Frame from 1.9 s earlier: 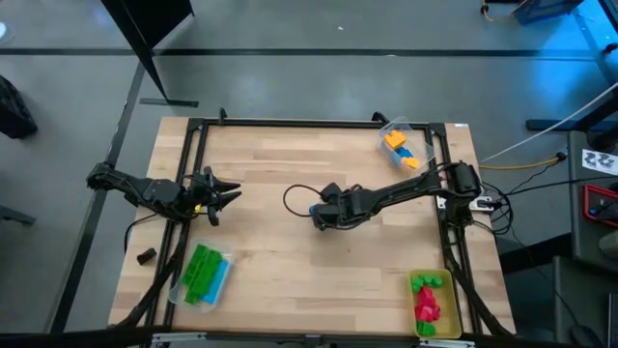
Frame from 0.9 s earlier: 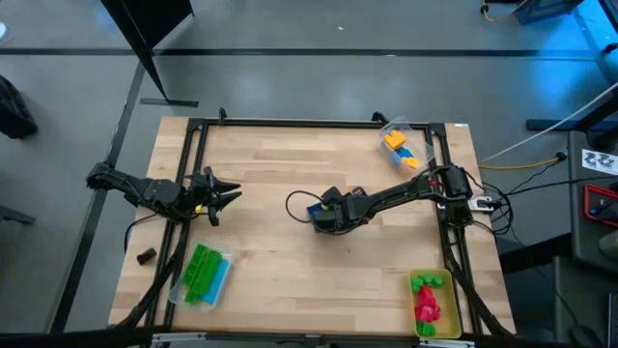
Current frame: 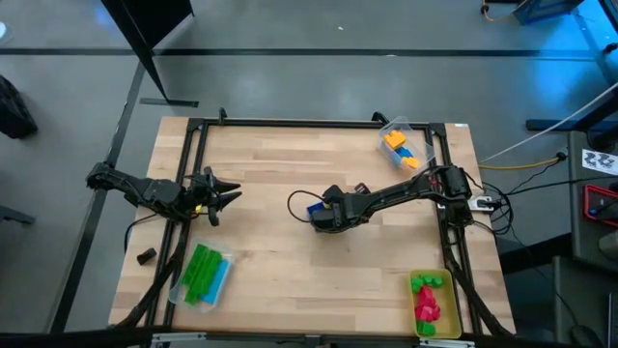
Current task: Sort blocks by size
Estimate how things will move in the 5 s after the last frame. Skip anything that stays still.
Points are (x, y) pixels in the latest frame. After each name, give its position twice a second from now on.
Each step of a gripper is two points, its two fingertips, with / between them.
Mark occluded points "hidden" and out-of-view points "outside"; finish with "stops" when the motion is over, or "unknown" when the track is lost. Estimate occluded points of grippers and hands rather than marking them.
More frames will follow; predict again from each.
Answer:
robot's right gripper: (342, 201)/(342, 200) (363, 181)/(364, 180) (396, 146)/(398, 145) (417, 146)/(418, 145) (413, 152)/(415, 151) (409, 154)/(411, 153) (406, 156)/(417, 150) (400, 147)/(412, 141) (338, 160)/(349, 153) (319, 196)/(328, 187) (320, 206)/(328, 196)

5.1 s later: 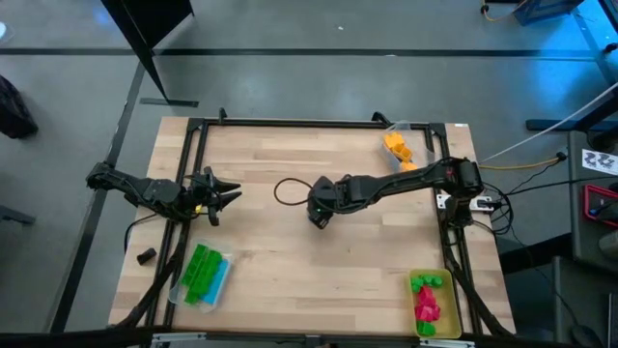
robot's right gripper: (321, 206)/(330, 197) (321, 209)/(330, 200) (321, 212)/(329, 203) (325, 207)/(327, 205) (328, 205)/(328, 204) (323, 208)/(324, 206) (322, 208)/(329, 198) (320, 209)/(330, 196) (314, 204)/(323, 190) stops

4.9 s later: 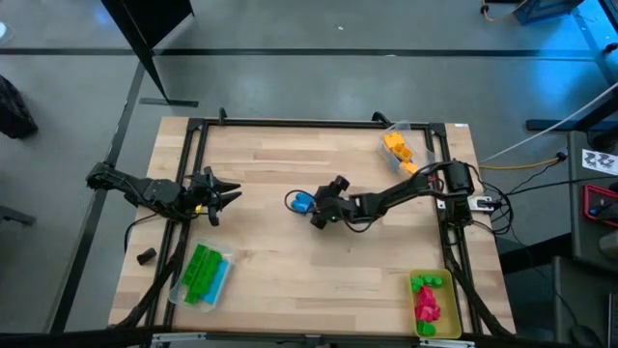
dark blue block: (302, 206) (298, 206) (295, 206) (292, 207) (290, 206) (289, 206) (289, 204) (291, 199) (297, 185) (343, 158) hidden
blue block: (303, 201) (301, 200) (298, 200) (295, 200) (293, 199) (292, 198) (292, 197) (295, 192) (302, 179) (347, 153) hidden
robot's right gripper: (311, 201)/(320, 187) (308, 198)/(317, 183) (303, 201)/(310, 187) (299, 198)/(303, 189) (300, 197)/(301, 192) (300, 196)/(301, 194) (300, 195)/(300, 194) (302, 190)/(302, 190) (309, 178)/(309, 178) (353, 155)/(353, 155) (410, 150)/(410, 150)

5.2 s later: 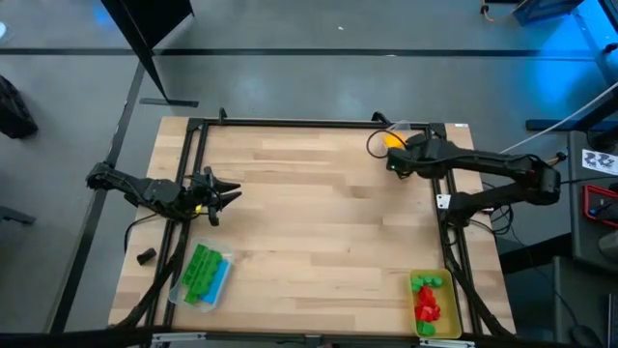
robot's right gripper: (423, 156)/(423, 156) (435, 159)/(435, 159) (422, 151)/(422, 151) (415, 154)/(421, 150) (385, 156)/(392, 150) (371, 180)/(375, 172) (379, 186)/(382, 179) (385, 192)/(387, 184) stops

